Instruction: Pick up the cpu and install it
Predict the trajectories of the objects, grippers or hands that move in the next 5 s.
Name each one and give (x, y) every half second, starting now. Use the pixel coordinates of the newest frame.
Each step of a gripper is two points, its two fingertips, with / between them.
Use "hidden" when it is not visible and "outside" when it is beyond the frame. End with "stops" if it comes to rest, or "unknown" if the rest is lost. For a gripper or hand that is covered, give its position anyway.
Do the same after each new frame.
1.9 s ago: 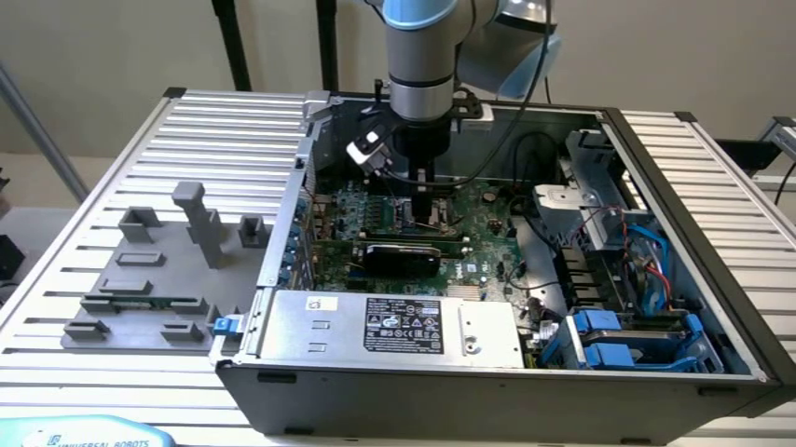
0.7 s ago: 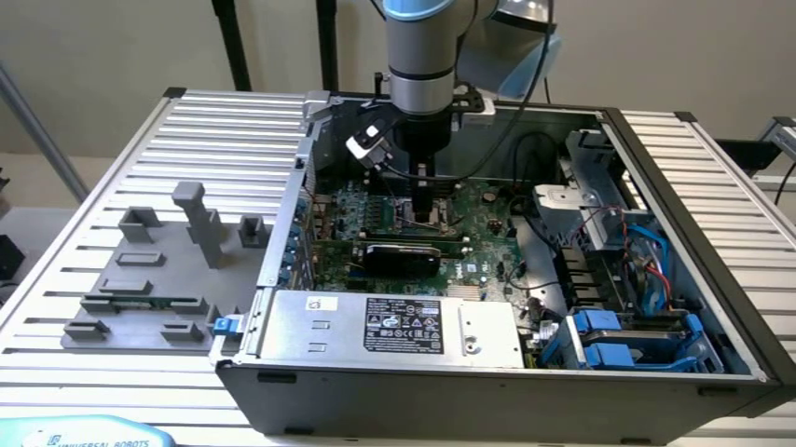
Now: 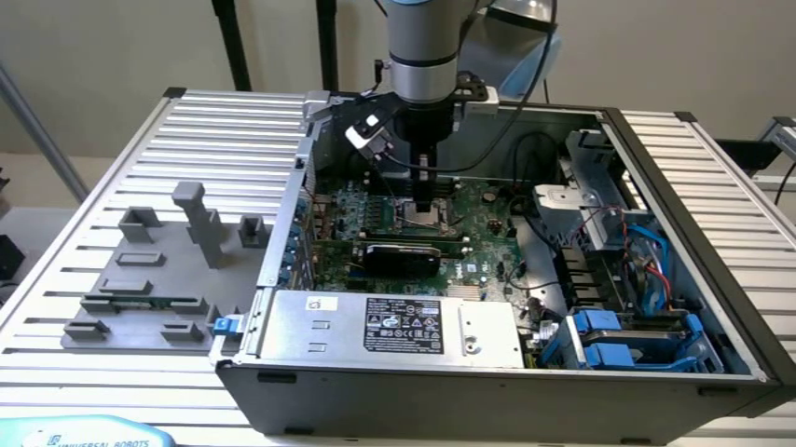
gripper: (422, 213)/(422, 196) (423, 202)/(423, 194) (423, 198)/(423, 197) (423, 197)/(423, 197) (423, 197)/(423, 197) (423, 198)/(423, 197) (426, 200)/(426, 200) (435, 201)/(435, 201) (446, 198)/(446, 198) (461, 196)/(461, 195) (476, 196)/(476, 196)

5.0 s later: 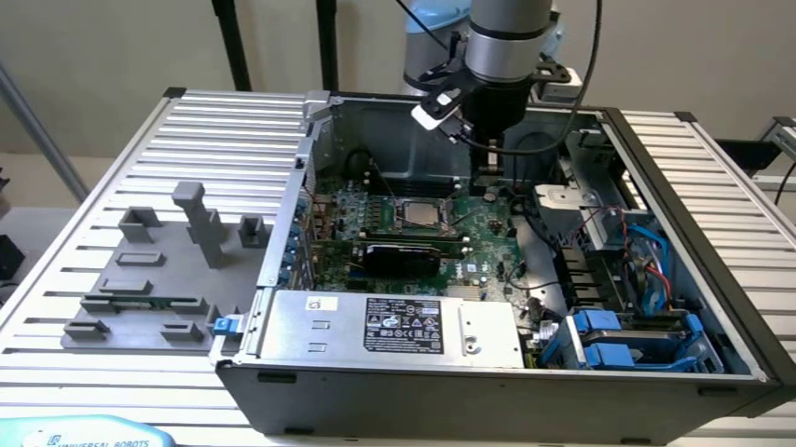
gripper: (476, 196)/(476, 196) (492, 196)/(492, 196) (501, 198)/(501, 197) (499, 201)/(499, 200) (497, 202)/(497, 201) (494, 203)/(494, 203) (489, 204)/(489, 204) (483, 204)/(483, 204) (476, 205)/(476, 204) (464, 204)/(464, 204) (450, 203)/(450, 203)

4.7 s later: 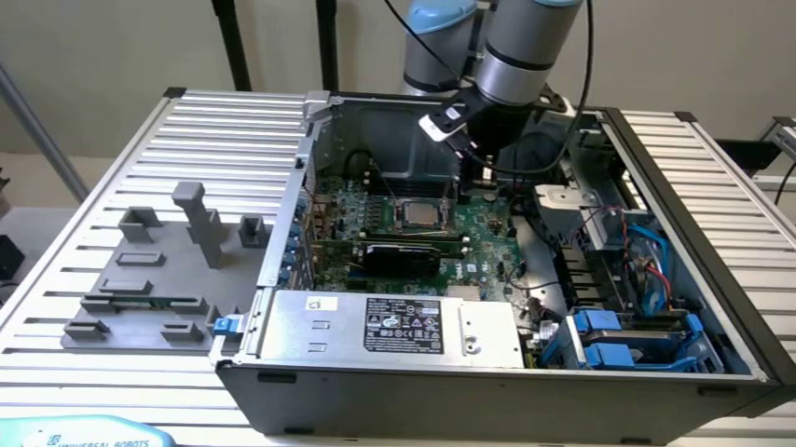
metal CPU socket retention plate: (444, 202) (435, 207) (426, 212) stops
gripper: (458, 204)/(458, 203) (444, 203)/(444, 203) (430, 203)/(430, 202) (417, 202)/(417, 202) (406, 202)/(406, 201) (403, 203)/(403, 203) (401, 206)/(401, 206) (396, 209)/(396, 209) stops

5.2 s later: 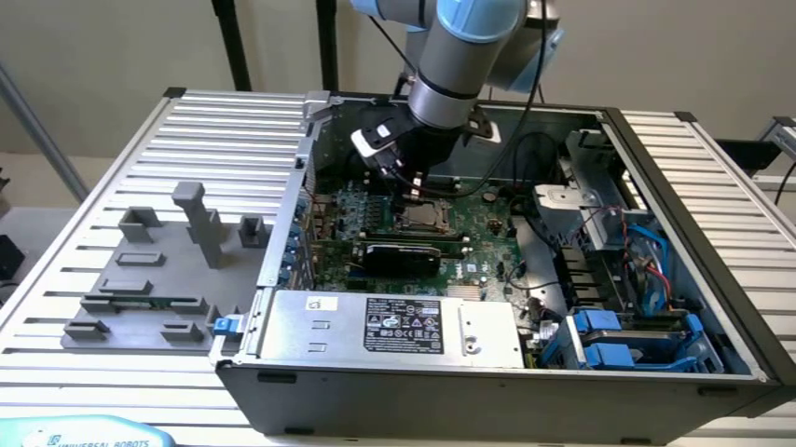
gripper: (395, 213)/(395, 213) (394, 209)/(394, 209) (386, 204)/(386, 203) (375, 197)/(375, 196) (366, 195)/(366, 194) (366, 193)/(366, 193) (367, 192)/(367, 192) (368, 191)/(368, 191) (369, 191)/(369, 190) (370, 188)/(370, 188) (371, 183)/(371, 182)

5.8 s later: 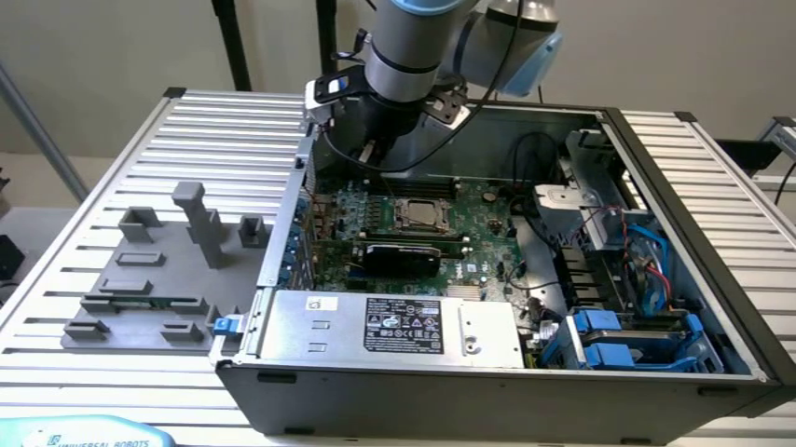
thin metal socket locking lever: (387, 186) (387, 186) (387, 186) (387, 186) (387, 186) (388, 185) (390, 185) (394, 184) (402, 185) (409, 186) (409, 186)
gripper: (370, 176)/(370, 175) (368, 175)/(368, 175) (368, 175)/(368, 175) (363, 172)/(364, 171) (365, 170)/(365, 170) (366, 169)/(366, 169) (372, 167)/(372, 167) (380, 168)/(381, 168) (392, 169)/(392, 169) (405, 170)/(405, 170) (405, 171)/(406, 171)

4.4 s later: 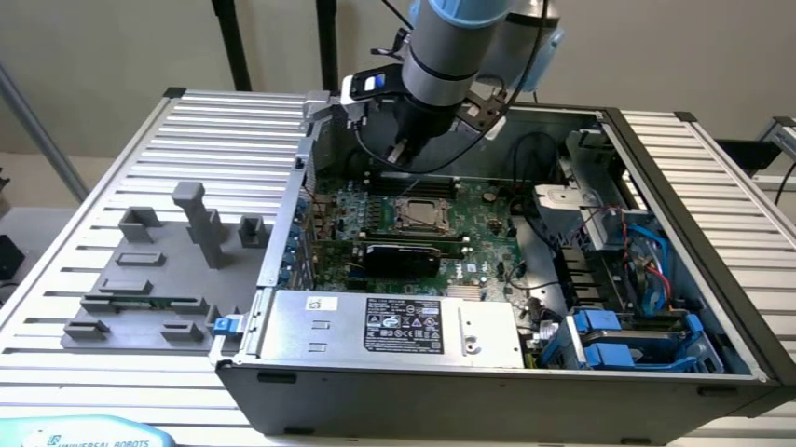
gripper: (403, 170)/(403, 170) (405, 171)/(406, 171) (401, 175)/(401, 174) (398, 178)/(398, 178) (397, 179)/(398, 179) (398, 183)/(398, 182) (398, 188)/(398, 188) stops

